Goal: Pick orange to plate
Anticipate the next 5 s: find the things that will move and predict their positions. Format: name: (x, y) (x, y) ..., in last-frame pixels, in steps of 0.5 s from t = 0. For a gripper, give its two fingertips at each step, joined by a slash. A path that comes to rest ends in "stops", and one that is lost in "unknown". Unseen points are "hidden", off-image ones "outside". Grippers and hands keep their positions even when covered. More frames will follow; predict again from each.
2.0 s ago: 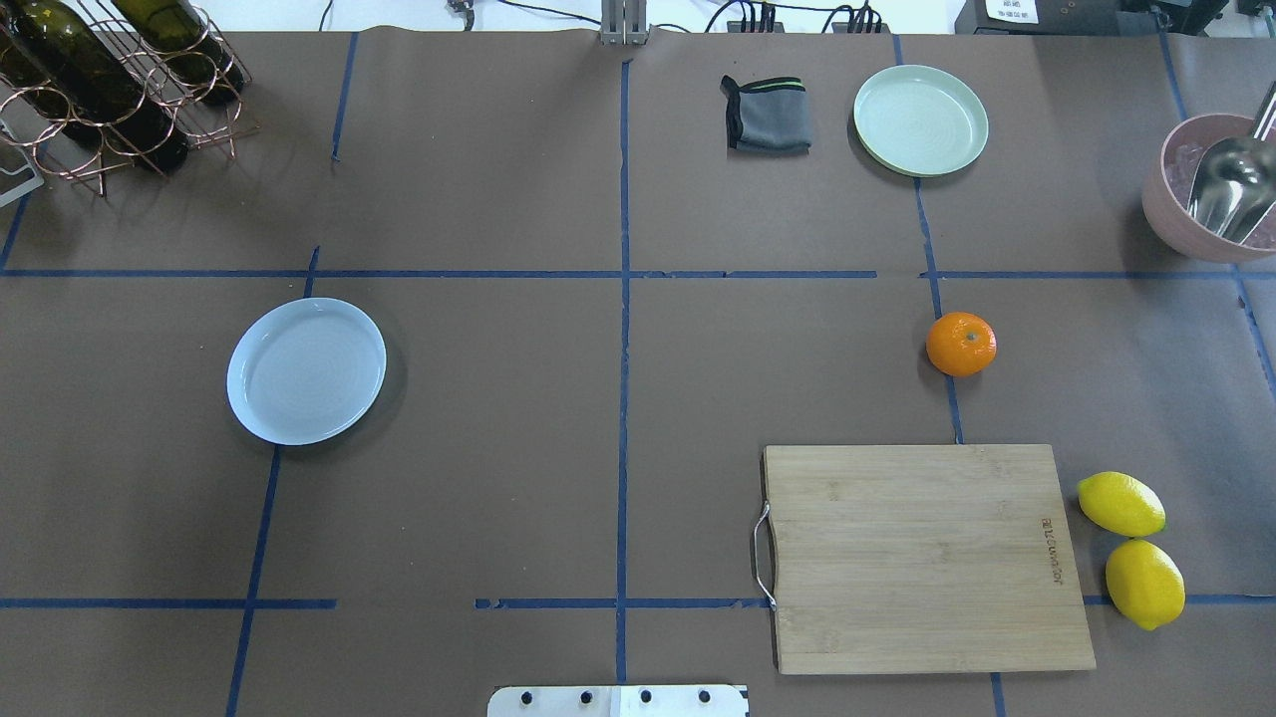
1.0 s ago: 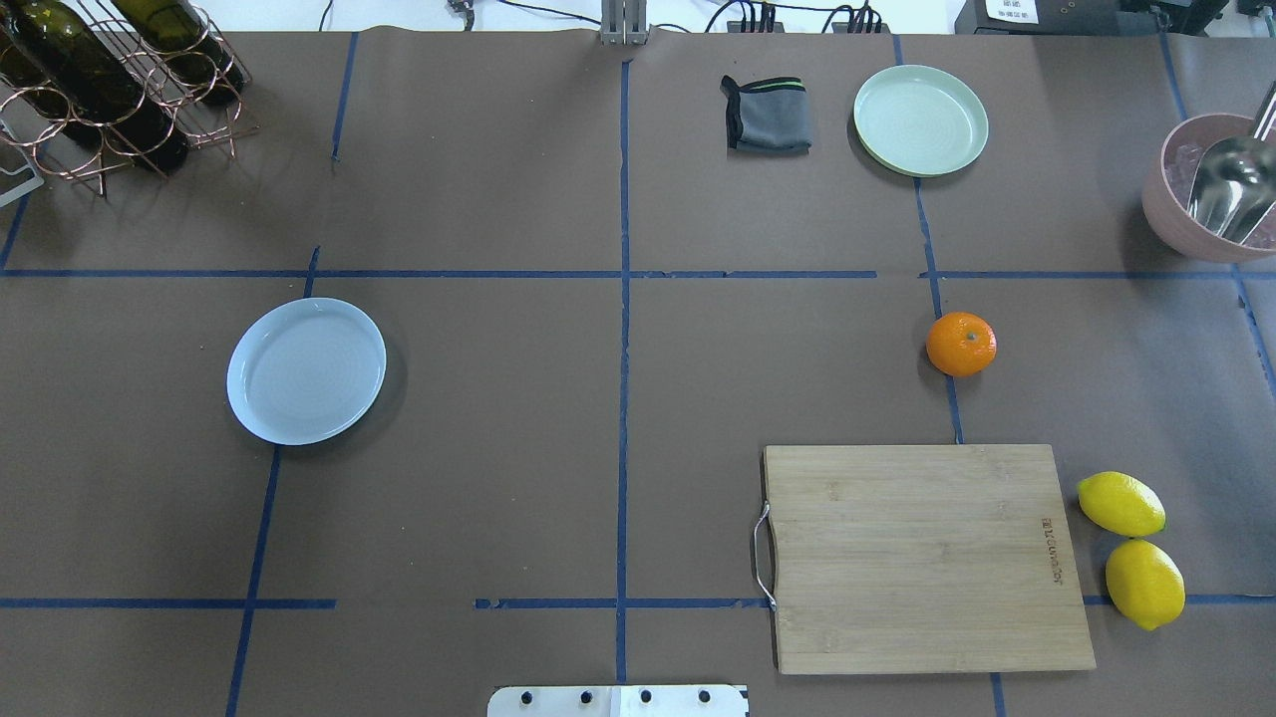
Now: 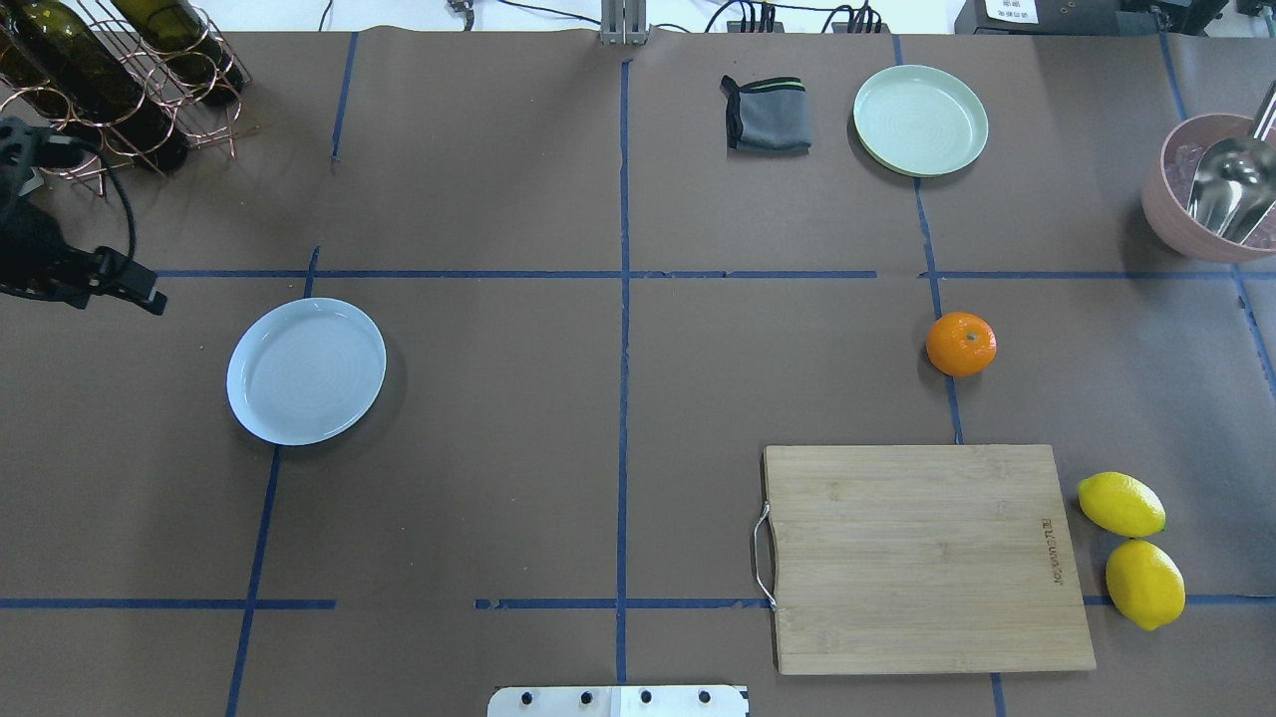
light blue plate: (307, 370) (307, 370) (307, 370) (307, 370) (321, 368) (404, 348) (560, 332) (630, 372) (633, 383) stops
robot's left gripper: (91, 304)/(162, 310) (181, 345)/(250, 348) (200, 363)/(255, 366) (226, 367)/(251, 368) (238, 369)/(248, 370) (312, 335)/(314, 335) (491, 347)/(493, 346) (558, 394)/(560, 394) (557, 396)/(564, 394) (538, 386)/(586, 370) (532, 387)/(581, 370)
robot's right gripper: outside outside outside outside outside outside outside outside (1270, 259)/outside (1109, 269)/(1175, 264) (972, 299)/(1041, 303)

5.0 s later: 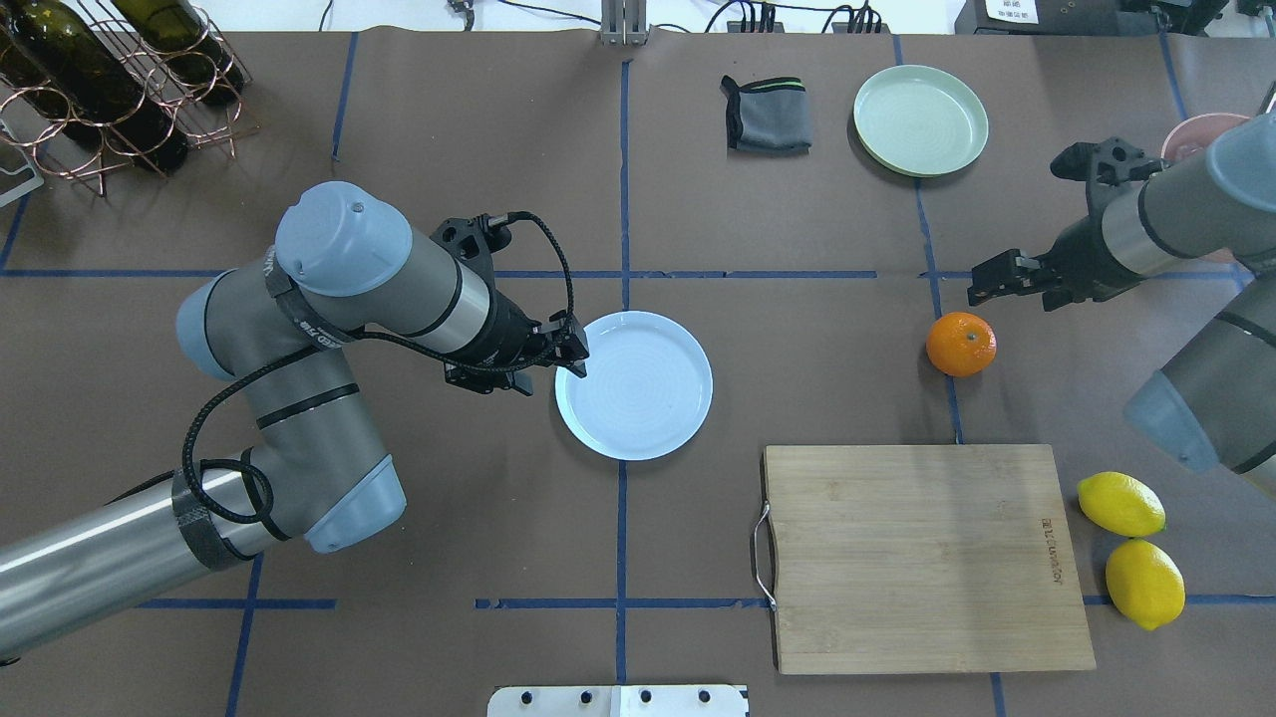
orange: (961, 345) (961, 345) (961, 345) (961, 345) (961, 345) (957, 344) (934, 334) (815, 324) (648, 343) (637, 361) (636, 371)
robot's left gripper: (532, 387)/(581, 370) (531, 387)/(580, 370) (527, 387)/(576, 370) (523, 389)/(572, 372) (522, 389)/(571, 372) (522, 389)/(571, 372) (523, 388)/(572, 371) (511, 374)/(572, 353) (483, 359)/(553, 333) stops
robot's right gripper: (972, 299)/(1041, 303) (932, 330)/(1001, 331) (933, 330)/(1003, 330) (930, 340)/(999, 340) (924, 346)/(993, 345) (918, 343)/(985, 340) (912, 336)/(971, 335) (760, 308)/(820, 321) (620, 331)/(681, 350) (607, 355)/(666, 372) (606, 365)/(668, 382)

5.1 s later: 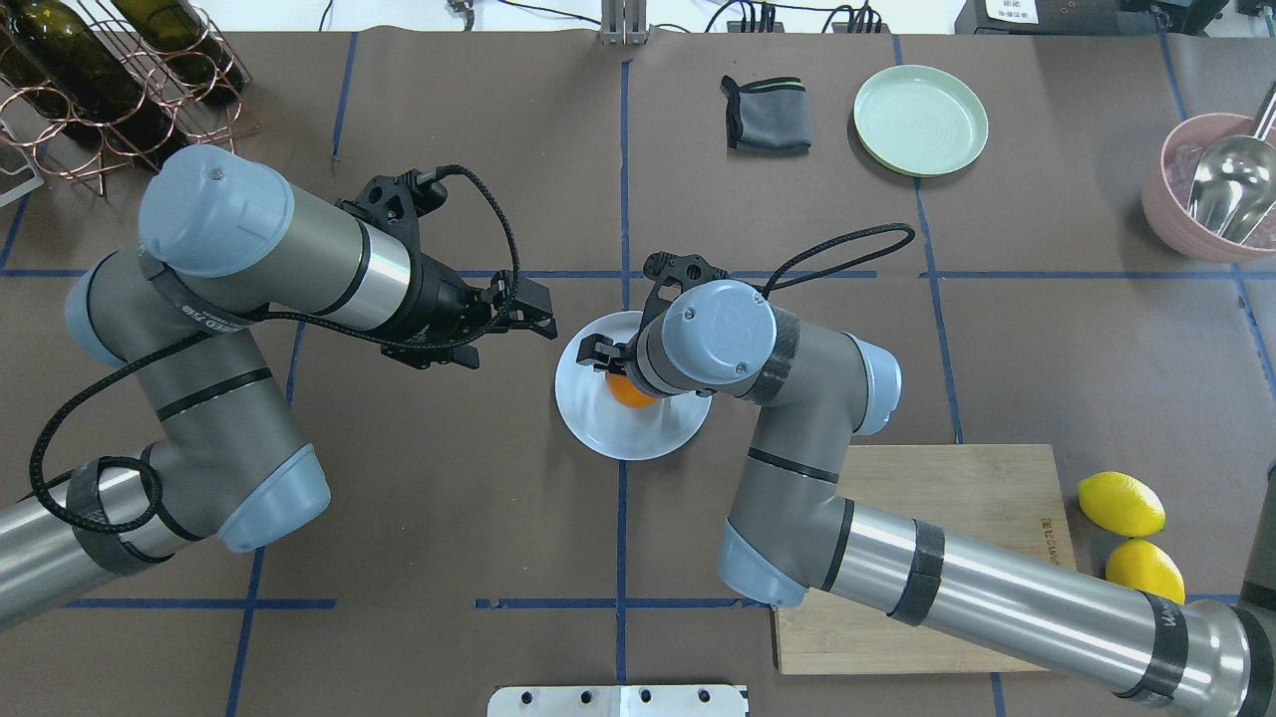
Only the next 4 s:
robot's left gripper: (480, 358)/(551, 331) (479, 354)/(550, 327) (422, 342)/(492, 318) (199, 294)/(268, 302) outside outside outside outside outside
robot's right gripper: (602, 364)/(668, 382) (609, 366)/(680, 384) (781, 303)/(852, 329) (1138, 261)/(1207, 259) outside outside outside outside outside

